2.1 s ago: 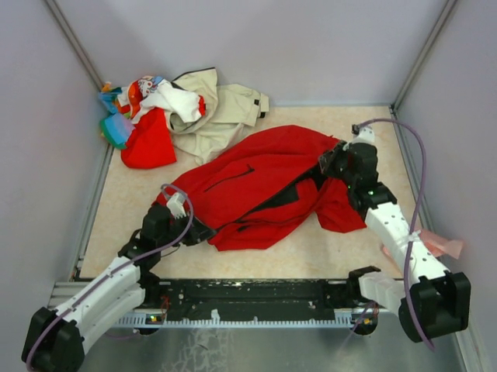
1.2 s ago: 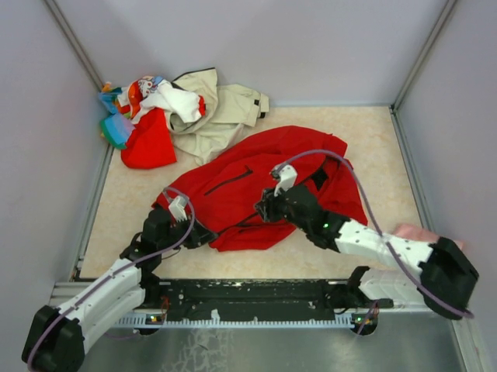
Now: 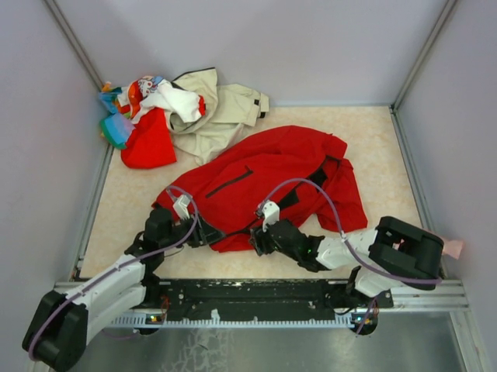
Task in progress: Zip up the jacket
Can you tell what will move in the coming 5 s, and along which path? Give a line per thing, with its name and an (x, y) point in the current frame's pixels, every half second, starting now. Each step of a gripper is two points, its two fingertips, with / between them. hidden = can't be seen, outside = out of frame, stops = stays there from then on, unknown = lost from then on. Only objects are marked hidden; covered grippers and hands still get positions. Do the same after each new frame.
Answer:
robot's left gripper: (220, 235)/(224, 234) (225, 236)/(228, 235) (225, 235)/(227, 235) (225, 235)/(225, 235) (225, 235)/(225, 235) (225, 234)/(225, 234) (225, 234)/(225, 234) (224, 234)/(224, 234) (216, 232)/(216, 232) (195, 211)/(195, 211) (182, 200)/(193, 198)
robot's right gripper: (249, 240)/(258, 233) (243, 237)/(252, 229) (235, 231)/(238, 229) (240, 245)/(242, 243) (246, 230)/(250, 226) (251, 233)/(255, 230) (246, 234)/(248, 233) (253, 230)/(253, 230) (277, 217)/(277, 217) (294, 185)/(294, 185) (274, 179)/(276, 178)

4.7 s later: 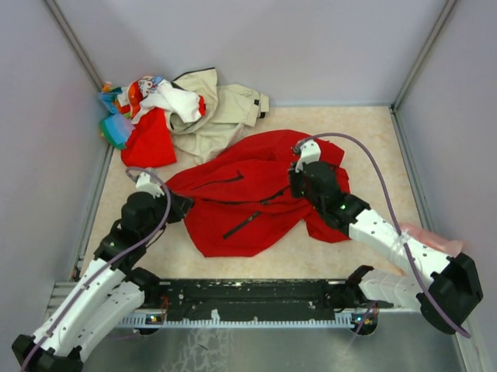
red jacket: (260, 191) (261, 193) (261, 194) (261, 194) (261, 194) (261, 195) (259, 196) (255, 199) (251, 201) (247, 203) (244, 205)
robot's left gripper: (190, 199)/(190, 199) (176, 199)/(191, 197) (228, 204)/(242, 208) (239, 205)/(253, 209) (245, 215)/(257, 221) (253, 221)/(257, 223) (251, 217)/(251, 217) (248, 218)/(248, 218) (247, 223)/(247, 223) stops
robot's right gripper: (288, 177)/(288, 177) (272, 194)/(277, 191) (269, 212)/(277, 209) (275, 225)/(282, 223) (274, 228)/(284, 227) (273, 226)/(282, 226) (276, 217)/(286, 216) (272, 205)/(280, 204) (265, 201)/(273, 200) (266, 208)/(275, 203) (256, 222)/(262, 216)

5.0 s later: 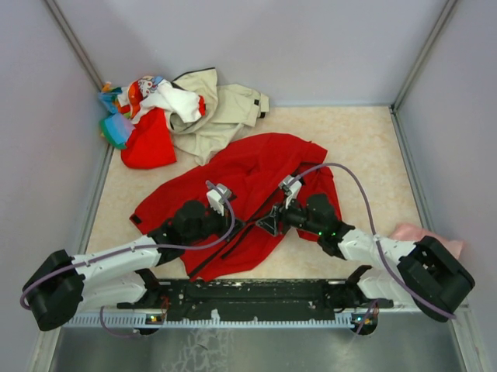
robot's left gripper: (246, 223)/(246, 223) (246, 223)/(246, 223) (246, 224)/(246, 224) (245, 226)/(245, 226) (236, 232)/(241, 235) (241, 238)/(241, 238) (238, 238)/(239, 238) (231, 208)/(244, 213) (248, 208)/(260, 213) (260, 218)/(260, 218) (259, 218)/(259, 218)
robot's right gripper: (256, 222)/(262, 216) (255, 223)/(256, 221) (254, 225)/(254, 225) (251, 228)/(251, 228) (253, 224)/(253, 224) (247, 227)/(247, 227) (245, 228)/(245, 228) (246, 231)/(246, 231) (247, 230)/(247, 230) (247, 231)/(247, 231) (239, 241)/(239, 241)

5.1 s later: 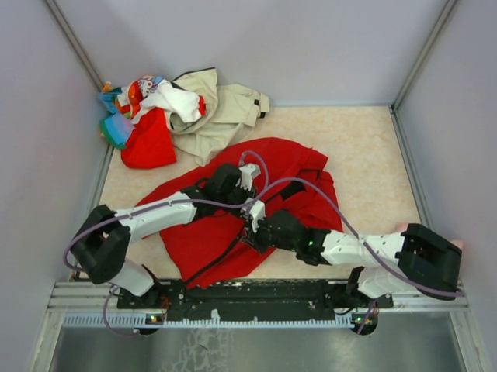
robot's left gripper: (258, 214)/(259, 214) (226, 205)/(237, 209) (230, 216)/(238, 221) (235, 220)/(235, 220) (226, 214)/(226, 214) (212, 205)/(212, 205) (201, 205)/(201, 205) (204, 188)/(220, 194) (256, 182)/(269, 189) (270, 188)/(279, 192) (266, 187)/(266, 187)
robot's right gripper: (240, 239)/(240, 239) (246, 229)/(246, 229) (242, 220)/(242, 220) (243, 214)/(243, 214) (264, 193)/(264, 193) (300, 173)/(300, 173) (323, 168)/(323, 168) (300, 185)/(314, 184) (306, 187)/(322, 193) (299, 184)/(308, 190) (294, 168)/(294, 168)

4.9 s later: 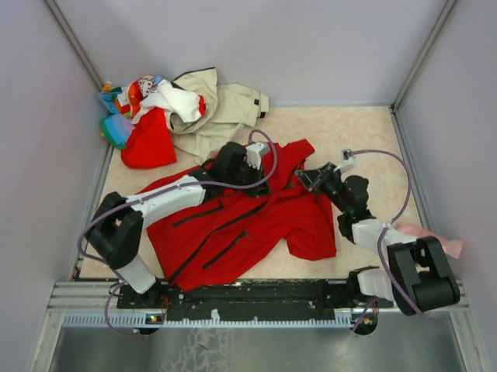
red jacket: (237, 215) (231, 216) (228, 219) (224, 222) stops
robot's left gripper: (269, 190)/(269, 190) (244, 186)/(244, 186) (235, 206)/(235, 206) (235, 207)/(235, 207) (232, 203)/(232, 203) (235, 204)/(235, 204) (237, 197)/(237, 197) stops
robot's right gripper: (296, 172)/(296, 172) (292, 170)/(293, 169) (286, 197)/(294, 197) (276, 173)/(291, 174) (293, 206)/(303, 207) (289, 198)/(299, 196) (258, 185)/(268, 178) (255, 196)/(267, 188) (251, 190)/(262, 185) (250, 193)/(258, 189) (252, 193)/(257, 192)

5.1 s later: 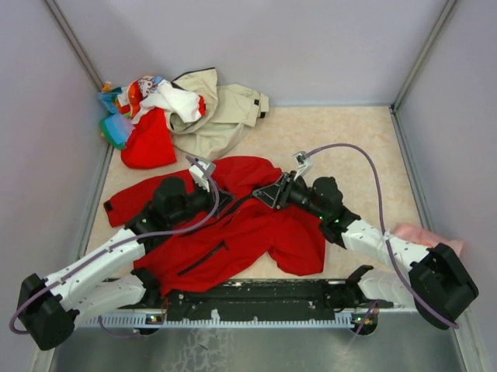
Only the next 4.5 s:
red jacket: (224, 222) (224, 222) (224, 222) (224, 222) (224, 223) (238, 214) (273, 201) (277, 200) stops
robot's left gripper: (235, 196)/(235, 196) (235, 196)/(235, 196) (236, 197)/(236, 197) (236, 203)/(236, 203) (228, 207)/(228, 207) (215, 197)/(226, 201) (177, 178)/(197, 180) (151, 172)/(174, 172) (116, 184)/(142, 185) (126, 197)/(151, 197)
robot's right gripper: (253, 192)/(257, 191) (253, 192)/(256, 191) (256, 190)/(256, 190) (271, 183)/(271, 183) (294, 173)/(294, 173) (315, 148)/(315, 148) (365, 136)/(365, 136) (363, 140)/(383, 149) (373, 169)/(398, 175) (365, 188)/(390, 192)

